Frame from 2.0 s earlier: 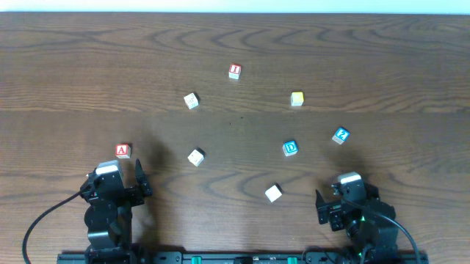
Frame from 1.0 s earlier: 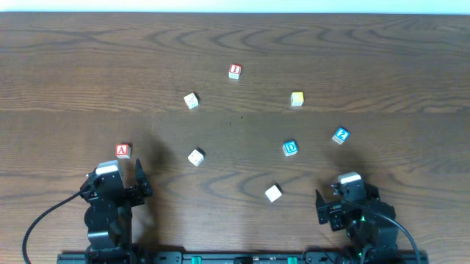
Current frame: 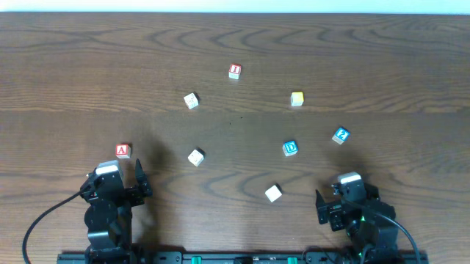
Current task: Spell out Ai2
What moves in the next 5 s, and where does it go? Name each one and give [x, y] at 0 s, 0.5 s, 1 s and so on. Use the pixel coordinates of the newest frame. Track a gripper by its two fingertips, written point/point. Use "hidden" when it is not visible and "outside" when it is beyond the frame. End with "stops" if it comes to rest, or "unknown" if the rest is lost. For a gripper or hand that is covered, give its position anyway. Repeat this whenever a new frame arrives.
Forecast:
right gripper: [316, 190]/[358, 180] [309, 181]/[346, 168] [300, 169]/[329, 152] [286, 141]/[308, 125] [217, 84]/[244, 72] [167, 24]/[200, 18] [207, 42]/[232, 41] [222, 60]/[243, 61] [222, 67]/[244, 70] [222, 70]/[243, 73] [223, 72]/[245, 76]

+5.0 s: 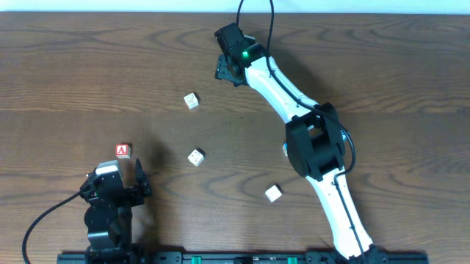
right gripper: [223, 72]/[245, 76] [228, 72]/[241, 74] [229, 72]/[241, 74] [229, 73]/[241, 74] [230, 74]/[242, 75] [232, 78]/[244, 78] [227, 89]/[239, 88] [231, 102]/[243, 102] [235, 114]/[247, 115] stops

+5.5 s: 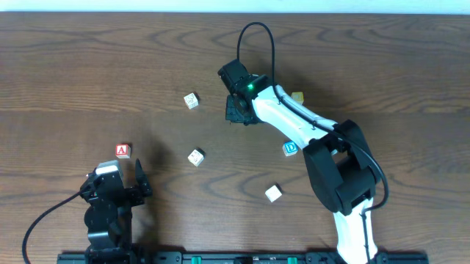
right gripper: [236, 115]/[248, 116] [236, 115]/[248, 116] [236, 115]/[248, 116] [236, 115]/[248, 116] [232, 115]/[251, 116] [244, 110]/[265, 112] [298, 109]/[320, 114] [321, 130]/[341, 139] [326, 132]/[345, 142] stops

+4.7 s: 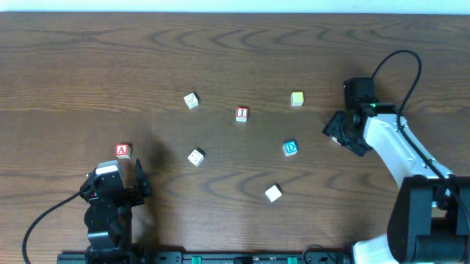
blue number 2 block: [341, 136] hidden [341, 136] [339, 134] [336, 132] hidden hidden hidden [258, 114] stops
right gripper: [329, 132]/[348, 144] [329, 131]/[347, 141] [334, 132]/[346, 140] [334, 132]/[344, 138] [332, 130]/[342, 136] [308, 123]/[318, 127] [278, 114]/[290, 116] [255, 108]/[267, 109] [253, 112]/[265, 113] stops

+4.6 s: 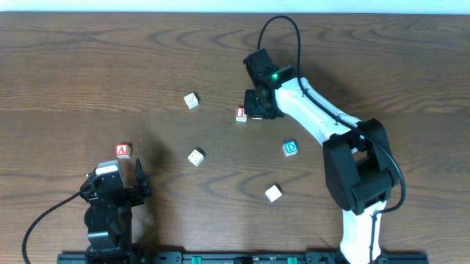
right gripper: [251, 112]/[263, 112] [249, 113]/[261, 113] [249, 113]/[261, 113] [249, 113]/[261, 113] [249, 112]/[261, 112] [248, 110]/[262, 110] [257, 105]/[268, 106] [267, 107]/[273, 108] [263, 111]/[269, 112] [260, 113]/[265, 113] [259, 113]/[264, 113]

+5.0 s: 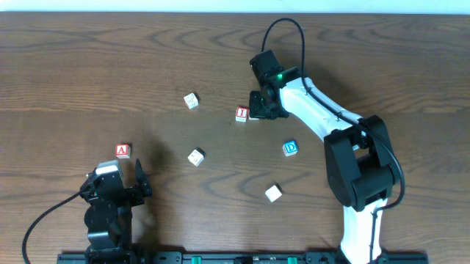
right gripper: [259, 113]/[264, 113] [258, 112]/[262, 112] [269, 106]/[273, 106] [310, 124]/[316, 125] [334, 155]/[354, 159] [334, 165]/[371, 170] [334, 166]/[375, 170] [332, 170]/[375, 174] [331, 174]/[374, 177] stops

